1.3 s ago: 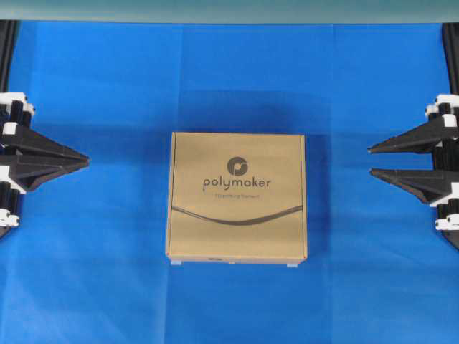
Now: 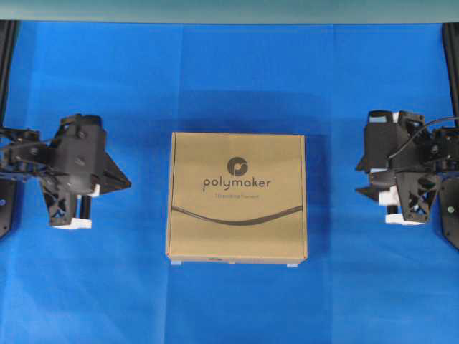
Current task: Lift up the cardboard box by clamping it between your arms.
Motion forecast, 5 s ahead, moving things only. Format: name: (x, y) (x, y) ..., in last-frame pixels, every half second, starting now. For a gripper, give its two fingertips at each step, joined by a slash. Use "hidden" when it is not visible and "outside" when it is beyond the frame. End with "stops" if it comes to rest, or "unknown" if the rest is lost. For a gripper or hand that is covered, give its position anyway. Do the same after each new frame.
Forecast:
brown Polymaker cardboard box: (237, 197) (237, 197) (237, 197) (237, 197) (236, 196) (234, 191) (237, 176) (242, 157) (243, 153) (242, 159) (242, 166)
left gripper: (131, 182)/(131, 186) (144, 179)/(144, 193) (157, 177)/(157, 200) (170, 174)/(170, 208) (171, 173)/(170, 208) (167, 166)/(165, 203) (161, 146)/(159, 187) (156, 120)/(153, 168) (153, 113)/(150, 164) (156, 121)/(153, 169) (160, 132)/(158, 177)
right gripper: (355, 168)/(355, 190) (338, 171)/(338, 195) (321, 173)/(322, 200) (304, 175)/(305, 206) (301, 175)/(302, 208) (302, 169)/(303, 203) (314, 149)/(315, 188) (331, 123)/(333, 168) (337, 118)/(339, 165) (332, 126)/(334, 171) (326, 135)/(328, 177)

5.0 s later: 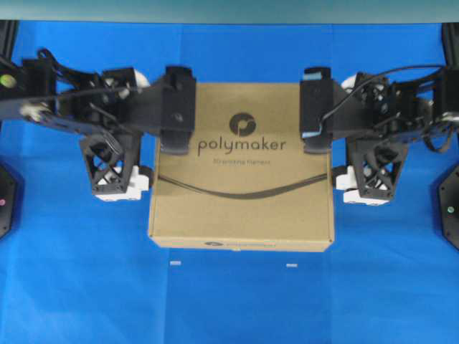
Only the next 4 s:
brown Polymaker cardboard box: (242, 166) (241, 180) (237, 189) (235, 194) (238, 194) (242, 192) stops
left gripper: (160, 132)/(158, 177) (168, 150)/(166, 190) (170, 163)/(169, 200) (171, 169)/(169, 204) (174, 169)/(173, 204) (160, 161)/(160, 198) (129, 156)/(128, 194) (115, 149)/(116, 189) (104, 146)/(105, 188)
right gripper: (326, 135)/(328, 177) (316, 155)/(317, 192) (305, 167)/(307, 201) (300, 172)/(301, 204) (303, 174)/(303, 206) (310, 172)/(309, 205) (336, 168)/(335, 201) (361, 165)/(357, 196) (378, 156)/(375, 190)

